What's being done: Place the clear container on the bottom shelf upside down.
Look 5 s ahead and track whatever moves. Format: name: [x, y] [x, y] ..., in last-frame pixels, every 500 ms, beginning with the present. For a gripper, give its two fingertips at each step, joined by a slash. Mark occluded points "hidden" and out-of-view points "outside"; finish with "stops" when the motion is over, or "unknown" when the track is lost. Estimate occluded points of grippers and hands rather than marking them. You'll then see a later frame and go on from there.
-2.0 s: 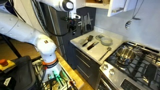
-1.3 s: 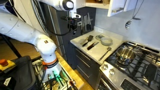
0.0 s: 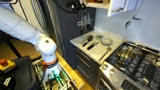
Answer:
gripper: [86, 14]/[79, 16] [89, 9]/[82, 13] [95, 0]/[89, 7] outside/[90, 6] outside/[93, 4] outside/[96, 2] outside outside/[97, 1] outside/[100, 2] outside/[102, 2] outside/[105, 1]

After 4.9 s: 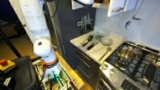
gripper: outside/[104, 1] outside/[106, 0] outside outside outside outside outside outside outside outside outside

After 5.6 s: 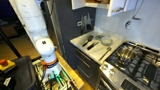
gripper: outside outside outside/[100, 0] outside/[101, 1] outside/[102, 1] outside/[104, 1] outside outside outside outside outside

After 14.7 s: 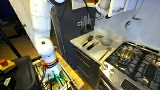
gripper: outside outside outside outside [102, 2]/outside [103, 2]/outside [104, 2]/outside [105, 2]/outside [105, 2]/[99, 0] [105, 3]/[99, 1] [106, 3]/[100, 3]

